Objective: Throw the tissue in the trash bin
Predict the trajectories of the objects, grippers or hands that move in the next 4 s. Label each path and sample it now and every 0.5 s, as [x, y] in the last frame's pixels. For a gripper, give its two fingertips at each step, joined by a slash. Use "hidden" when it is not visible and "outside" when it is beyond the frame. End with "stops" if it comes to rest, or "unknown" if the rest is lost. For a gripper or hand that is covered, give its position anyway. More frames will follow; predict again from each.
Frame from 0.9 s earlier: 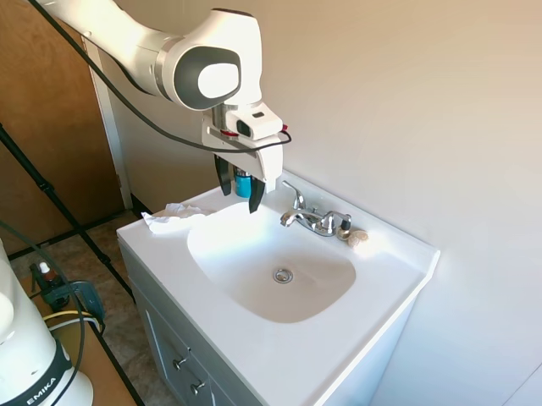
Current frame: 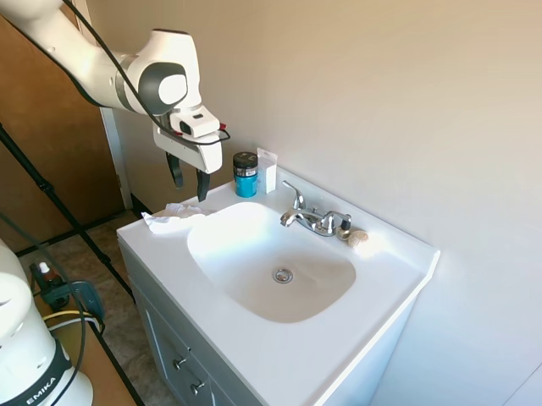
crumpled white tissue: [174, 218] [174, 218] [174, 218] [174, 218] [174, 217] [179, 213] [166, 188] [163, 192] [163, 203]
gripper: [202, 197]/[182, 185] [194, 218]/[176, 205] [193, 226]/[175, 213] [190, 222]/[175, 212] [187, 218]/[181, 213] [188, 209]/[187, 208] [171, 176]/[171, 176] [164, 185]/[164, 185] [169, 199]/[169, 199]

